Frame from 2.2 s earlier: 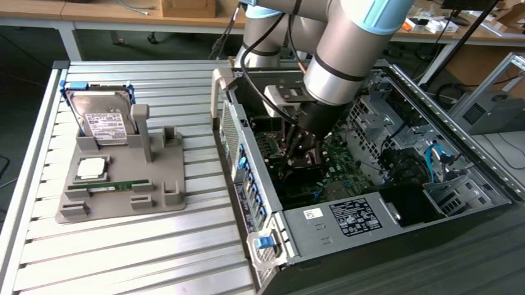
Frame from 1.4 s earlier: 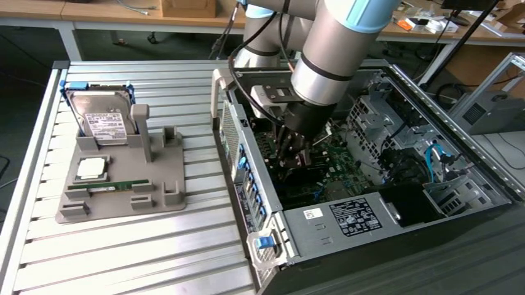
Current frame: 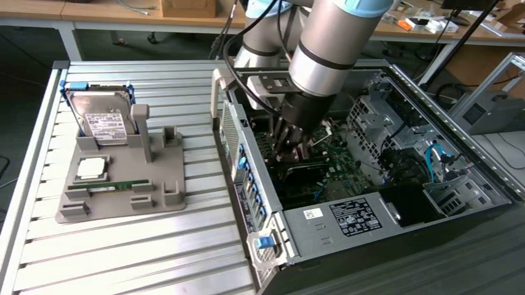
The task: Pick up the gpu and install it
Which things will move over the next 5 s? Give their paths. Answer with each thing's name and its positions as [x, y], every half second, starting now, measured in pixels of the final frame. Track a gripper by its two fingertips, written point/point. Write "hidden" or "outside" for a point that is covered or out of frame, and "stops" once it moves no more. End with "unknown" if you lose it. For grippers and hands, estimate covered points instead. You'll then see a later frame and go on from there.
gripper: [273, 163]/[273, 163] [269, 163]/[269, 164] [267, 163]/[268, 163] [266, 162]/[266, 162] [264, 162]/[264, 162] [262, 162]/[262, 162] [260, 162]/[260, 162] [258, 162]/[258, 163] [256, 163]/[256, 163] [257, 163]/[257, 163] [262, 163]/[262, 164]

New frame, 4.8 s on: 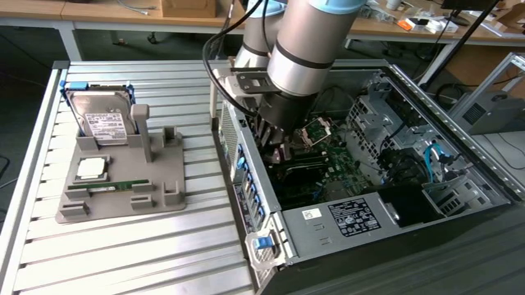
gripper: [259, 163]/[259, 164] [266, 163]/[266, 164] [271, 163]/[272, 164] [275, 164]/[275, 165] [276, 166]/[276, 166] [276, 167]/[276, 168] [275, 169]/[275, 169] [275, 169]/[275, 169] [278, 165]/[278, 165] stops

